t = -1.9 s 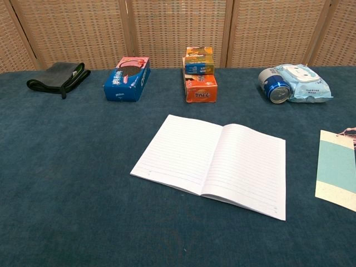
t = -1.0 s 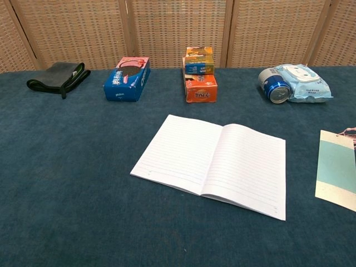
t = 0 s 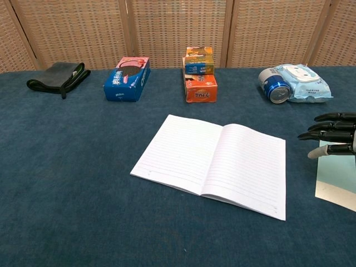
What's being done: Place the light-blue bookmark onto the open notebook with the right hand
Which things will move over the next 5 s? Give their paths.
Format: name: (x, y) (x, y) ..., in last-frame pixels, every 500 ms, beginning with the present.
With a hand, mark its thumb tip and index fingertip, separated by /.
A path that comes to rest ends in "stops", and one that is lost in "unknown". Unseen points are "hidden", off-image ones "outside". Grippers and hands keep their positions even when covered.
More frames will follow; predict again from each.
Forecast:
light-blue bookmark with pink tassel: (337, 169) (337, 169) (339, 168) (344, 164) (341, 155) (327, 128) (285, 71) (246, 77) hidden (197, 137) (191, 150)
five-fingered robot hand: (355, 164)/(309, 156) (355, 167)/(306, 161) (355, 171)/(309, 167) (355, 170)/(321, 170) (355, 161)/(319, 161) (343, 122)/(307, 121) (301, 83)/(266, 59) (256, 92)/(221, 78) (225, 114)/(193, 109) (203, 147)/(173, 142) (196, 142)/(152, 132)

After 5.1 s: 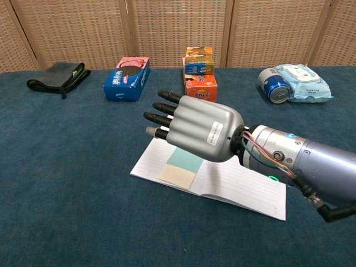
light-blue bookmark with pink tassel: (190, 152) (190, 152) (190, 152) (190, 152) (191, 153) (196, 156) (195, 154) (196, 152) (197, 151) (193, 151) (192, 152)
five-fingered robot hand: (195, 141)/(147, 130) (187, 135)/(151, 129) (219, 125)/(186, 127) (209, 137)/(179, 139) (204, 155)/(176, 158) (211, 159)/(182, 163) (209, 156)/(180, 160) (209, 152)/(182, 157) (208, 151)/(181, 156) (202, 152)/(176, 157) (197, 150)/(174, 157)

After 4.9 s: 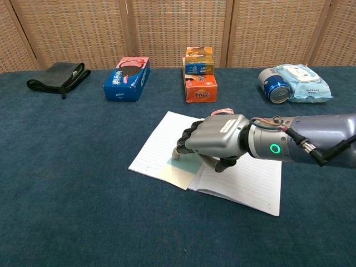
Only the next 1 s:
five-fingered robot hand: (199, 152)/(175, 158) (191, 141)/(173, 152) (195, 118)/(168, 126)

